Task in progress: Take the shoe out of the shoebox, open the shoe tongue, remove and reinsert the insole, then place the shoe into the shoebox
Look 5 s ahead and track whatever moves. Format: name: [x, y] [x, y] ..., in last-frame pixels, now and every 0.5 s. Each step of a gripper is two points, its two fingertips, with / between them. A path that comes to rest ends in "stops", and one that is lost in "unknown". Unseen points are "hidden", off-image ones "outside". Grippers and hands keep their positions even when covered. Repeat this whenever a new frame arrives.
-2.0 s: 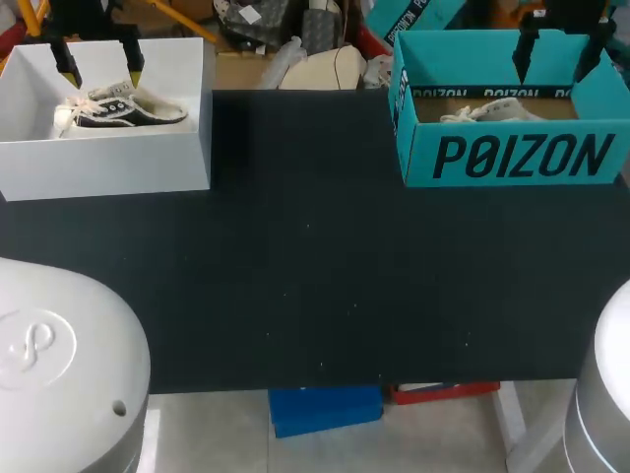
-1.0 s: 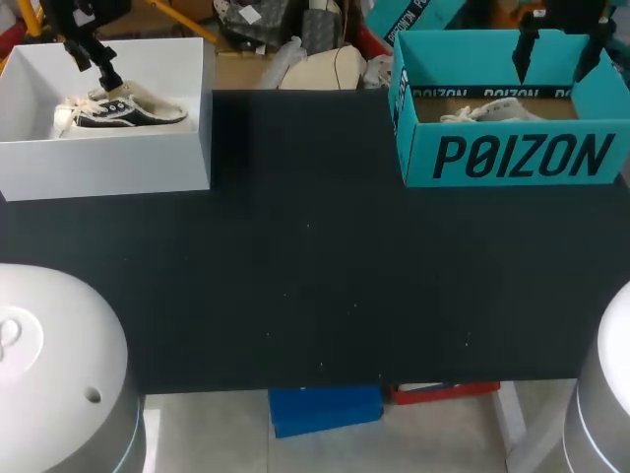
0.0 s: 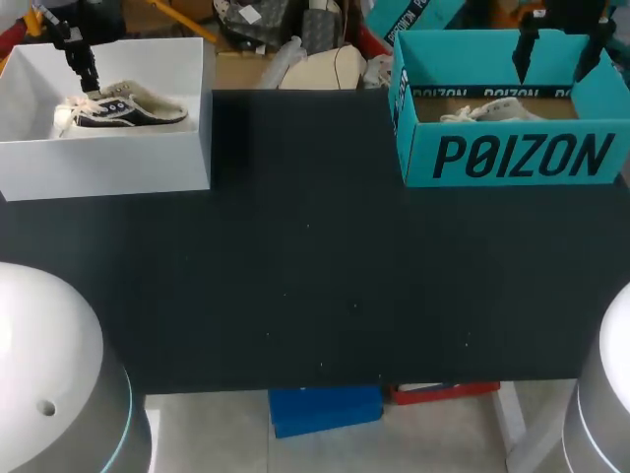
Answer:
black and white canvas sneaker: [121, 114] [121, 114] [121, 114] [122, 113] [121, 92] [161, 79] [201, 67] [249, 138] [278, 198] [294, 226] [299, 231]
robot's left gripper: [95, 81]/[97, 98] [115, 103]/[115, 116] [123, 121]/[121, 132] [128, 131]/[128, 132] [126, 99]/[125, 101] [134, 48]/[134, 49] [198, 59]/[198, 61] [260, 148]/[261, 150] [288, 211]/[289, 213] [303, 244]/[303, 245] [322, 239]/[323, 259]

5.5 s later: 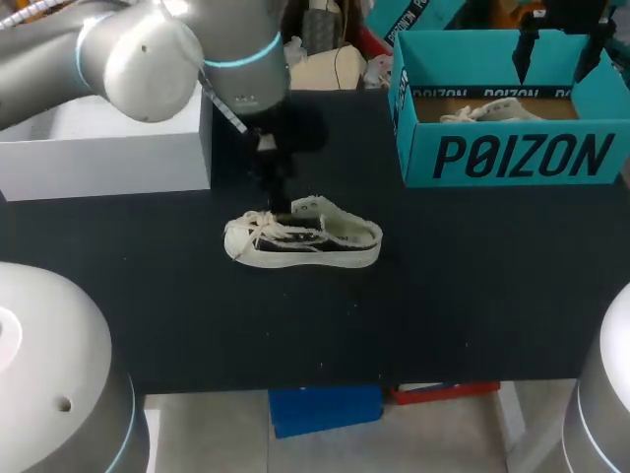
robot's left gripper: [295, 180]/[293, 219] [242, 160]/[236, 199] [241, 163]/[236, 201] [219, 155]/[212, 190] stops
robot's right gripper: [522, 81]/[572, 80] [522, 81]/[572, 80] [522, 81]/[572, 80] [522, 81]/[572, 80] [440, 105]/[485, 93] [389, 151]/[420, 120] [362, 166]/[370, 125] [373, 181]/[371, 138] [364, 218]/[370, 174] [368, 226]/[371, 184] [369, 240]/[372, 199]

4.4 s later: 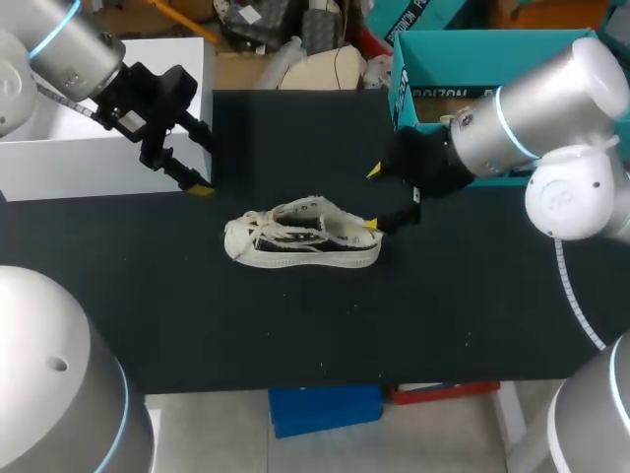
robot's left gripper: [218, 156]/[211, 192] [218, 156]/[211, 192] [218, 156]/[211, 192] [218, 156]/[211, 192] [218, 156]/[211, 192] [218, 156]/[211, 192] [221, 145]/[222, 179] [234, 164]/[242, 197] [237, 157]/[253, 188] [244, 159]/[281, 180] [249, 169]/[300, 175]
robot's right gripper: [365, 227]/[369, 185] [370, 238]/[372, 197] [367, 246]/[369, 207] [357, 254]/[360, 216] [350, 261]/[353, 224] [349, 266]/[350, 234] stops

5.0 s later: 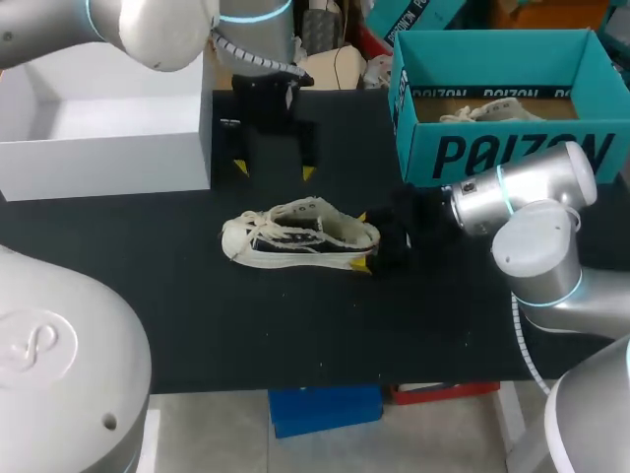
robot's left gripper: [249, 169]/[300, 175] [266, 201]/[316, 199] [278, 208]/[327, 215] [286, 218]/[331, 231] [283, 217]/[319, 231] [298, 219]/[303, 221] [298, 205]/[299, 205] [260, 201]/[261, 201] [226, 204]/[250, 206] [190, 215]/[239, 217] [206, 203]/[251, 206]

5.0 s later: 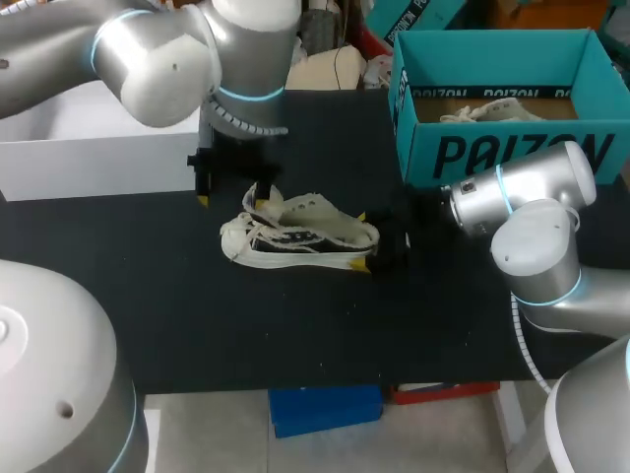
robot's left gripper: [206, 203]/[251, 206] [277, 180]/[284, 181] [292, 184]/[292, 184] [306, 172]/[306, 172] [307, 174]/[307, 174] [306, 182]/[306, 182] [303, 181]/[303, 181] [292, 186]/[292, 186] [305, 198]/[305, 198] [308, 220]/[308, 220] [313, 236]/[313, 236]

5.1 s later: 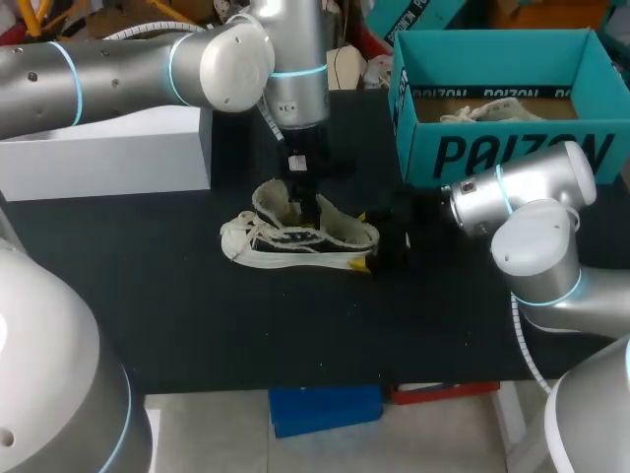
white and blue insole: hidden hidden hidden hidden hidden hidden hidden hidden [309, 234] [318, 232] [324, 236]
robot's left gripper: [315, 238]/[315, 238] [318, 256]/[318, 256] [320, 260]/[320, 260] [320, 255]/[317, 261] [312, 246]/[309, 260] [308, 244]/[305, 258] [310, 231]/[309, 245] [311, 250]/[311, 252] [314, 234]/[314, 236] [316, 234]/[315, 235] [332, 233]/[326, 252]

